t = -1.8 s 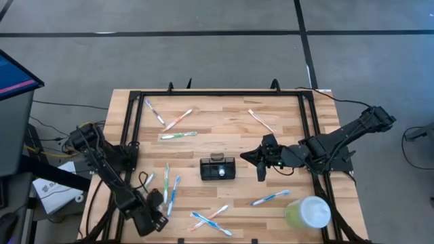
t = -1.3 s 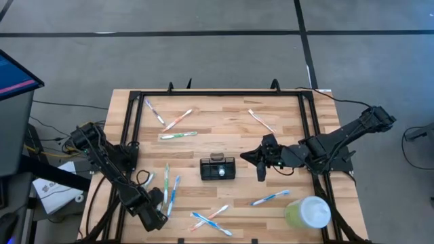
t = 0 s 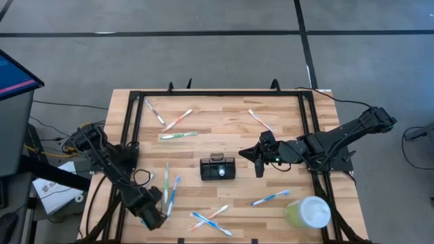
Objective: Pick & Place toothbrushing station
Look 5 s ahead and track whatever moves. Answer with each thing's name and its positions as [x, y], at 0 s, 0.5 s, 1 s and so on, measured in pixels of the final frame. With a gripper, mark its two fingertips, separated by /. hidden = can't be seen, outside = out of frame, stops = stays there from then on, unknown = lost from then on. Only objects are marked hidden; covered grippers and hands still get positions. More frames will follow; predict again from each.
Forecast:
teal toothpaste tube: [150, 216] [150, 215] [150, 214] [150, 214] [151, 213] [159, 205] [180, 197] [200, 190] [237, 191] [255, 192] [255, 192]
robot's left gripper: [144, 213]/[152, 218] [144, 209]/[152, 214] [140, 213]/[149, 218] [144, 216]/[151, 220] [147, 215]/[152, 219] [157, 209]/[163, 213] [170, 199]/[175, 201] [192, 188]/[195, 192] [202, 182]/[202, 183] [202, 185]/[202, 185] [200, 188]/[200, 188]
robot's right gripper: [239, 153]/[239, 153] [238, 151]/[238, 151] [238, 153]/[238, 153] [238, 152]/[238, 152] [238, 153]/[238, 153] [238, 153]/[238, 153] [238, 153]/[238, 153] [237, 154]/[237, 154] [237, 159]/[237, 159] [243, 171]/[243, 171] [259, 189]/[259, 189]

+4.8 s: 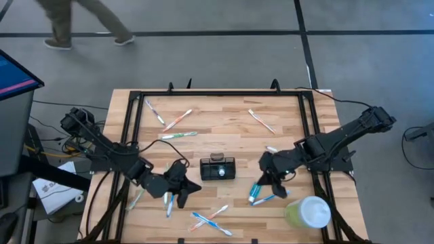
robot's left gripper: [201, 188]/[201, 188] [201, 185]/[201, 185] [202, 176]/[202, 176] [201, 172]/[202, 172] stops
robot's right gripper: [258, 187]/[258, 187] [258, 193]/[258, 193] [263, 197]/[258, 192] [260, 193]/[251, 186] [263, 192]/[254, 185] [263, 190]/[255, 183] [259, 191]/[253, 185] [257, 192]/[253, 187] [260, 196]/[253, 187] [260, 197]/[253, 187] [256, 194]/[251, 184]

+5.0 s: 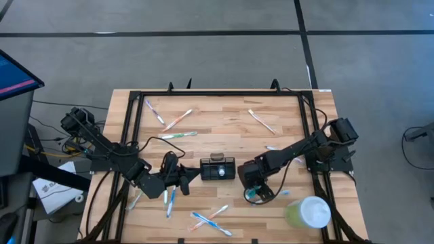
teal toothpaste tube: [254, 193] [254, 193] [254, 193] [254, 193] [254, 193] [253, 192] [253, 192] [251, 192] [252, 191] [245, 186] [237, 179]
robot's left gripper: [202, 170]/[202, 170] [202, 169]/[202, 169] [202, 169]/[202, 169] [203, 169]/[203, 169] [203, 169]/[203, 169] [203, 169]/[203, 169] [203, 169]/[203, 169] [203, 169]/[203, 169] [203, 174]/[203, 174] [203, 180]/[204, 181] [202, 188]/[202, 188]
robot's right gripper: [256, 194]/[251, 184] [257, 197]/[251, 187] [256, 197]/[251, 187] [257, 197]/[252, 187] [257, 197]/[252, 187] [256, 194]/[253, 189] [256, 194]/[253, 188] [254, 193]/[252, 187] [253, 192]/[251, 186] [239, 191]/[238, 185] [223, 184]/[223, 177]

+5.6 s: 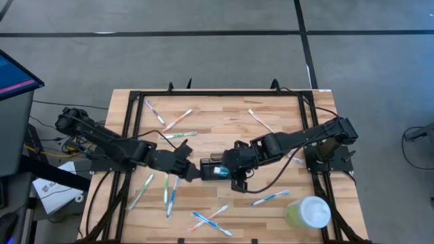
teal toothpaste tube: [227, 172] [227, 172] [226, 171] [225, 170] [225, 168] [224, 168] [224, 168] [224, 168] [222, 170] [217, 168] [211, 165]
robot's left gripper: [206, 174]/[207, 174] [208, 167]/[213, 167] [215, 169]/[218, 170] [215, 170]/[218, 170] [216, 167]/[219, 168] [217, 166]/[219, 167] [217, 166]/[219, 167] [217, 166]/[218, 166] [216, 168]/[217, 168] [209, 169]/[211, 170] [203, 161]/[205, 163]
robot's right gripper: [228, 176]/[229, 169] [228, 176]/[229, 169] [227, 174]/[228, 167] [227, 172]/[228, 165] [226, 171]/[227, 165] [226, 171]/[227, 165] [226, 171]/[227, 164] [225, 171]/[227, 163] [227, 174]/[229, 160] [232, 171]/[234, 158] [233, 172]/[235, 158]

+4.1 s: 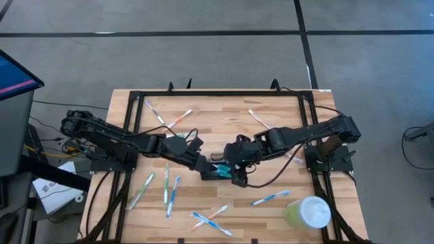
teal toothpaste tube: [222, 170] [216, 167] [210, 164] [215, 166] [214, 165] [215, 166] [215, 167] hidden hidden hidden hidden
robot's left gripper: [215, 169]/[216, 169] [208, 166]/[211, 167] [203, 161]/[206, 163] [207, 163]/[209, 166] [205, 159]/[207, 162] [211, 163]/[213, 167] [207, 161]/[209, 164] [210, 164]/[213, 167] stops
robot's right gripper: [228, 173]/[230, 160] [232, 172]/[234, 158] [232, 171]/[235, 157] [232, 176]/[236, 161] [239, 179]/[242, 165] [242, 178]/[242, 163] stops

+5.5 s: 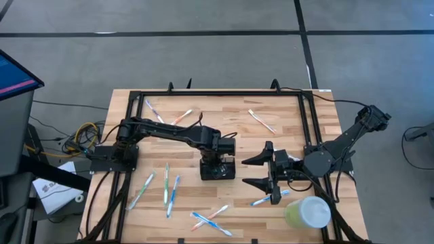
robot's left gripper: [212, 162]/[214, 166] [213, 163]/[215, 168] [213, 163]/[215, 168] [211, 162]/[215, 171] [208, 162]/[212, 171] [210, 161]/[214, 169] [211, 151]/[213, 155] [212, 150]/[212, 150] [213, 158]/[213, 158] [212, 161]/[212, 161] [194, 162]/[194, 162]
robot's right gripper: [243, 180]/[242, 164] [243, 180]/[242, 163] [242, 179]/[241, 162] [241, 176]/[241, 160] [240, 175]/[240, 159] [240, 174]/[240, 158] [239, 172]/[239, 157] [237, 165]/[239, 156] [235, 160]/[236, 158] [236, 167]/[236, 165] [235, 156]/[236, 156]

